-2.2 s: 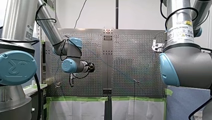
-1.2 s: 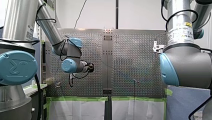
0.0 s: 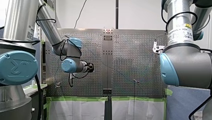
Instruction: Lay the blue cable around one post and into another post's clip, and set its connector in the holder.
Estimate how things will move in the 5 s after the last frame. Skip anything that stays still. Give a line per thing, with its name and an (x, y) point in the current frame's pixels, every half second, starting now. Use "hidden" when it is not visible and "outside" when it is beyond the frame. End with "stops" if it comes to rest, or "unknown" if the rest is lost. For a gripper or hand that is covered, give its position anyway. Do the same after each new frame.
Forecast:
robot's right gripper: (158, 51) (158, 50) (158, 50) (157, 51) (158, 51) (158, 51) (157, 50) (150, 52) (149, 52) (152, 53) (154, 51)

